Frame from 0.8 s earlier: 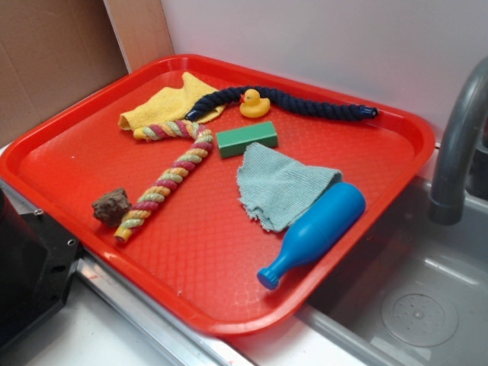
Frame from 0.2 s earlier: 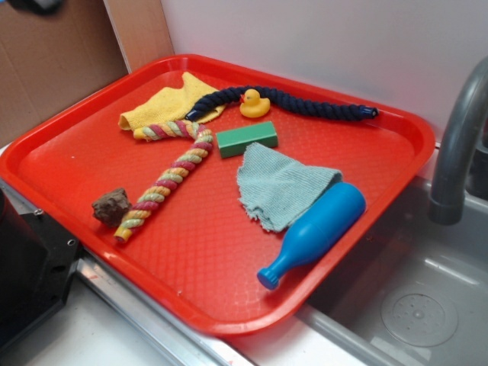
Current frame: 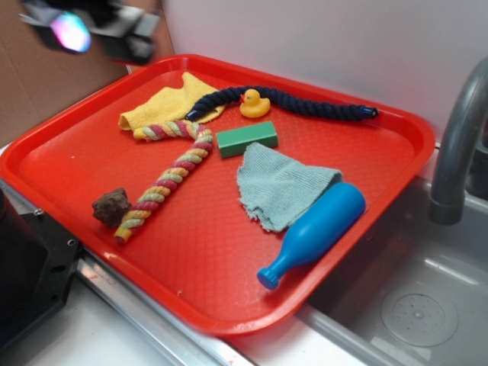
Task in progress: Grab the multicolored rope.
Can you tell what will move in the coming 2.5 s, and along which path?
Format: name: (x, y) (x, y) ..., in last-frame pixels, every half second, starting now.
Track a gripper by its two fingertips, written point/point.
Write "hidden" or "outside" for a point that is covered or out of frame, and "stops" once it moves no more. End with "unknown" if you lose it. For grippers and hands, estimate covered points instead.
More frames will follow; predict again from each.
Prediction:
multicolored rope: (174, 169) (174, 169) (174, 169) (174, 169) (167, 173) (146, 175)
robot's right gripper: (88, 57)/(141, 67) (152, 98)/(211, 84) (160, 131)/(214, 116) (176, 148)/(227, 133) (183, 150)/(217, 140) (175, 150)/(197, 150)

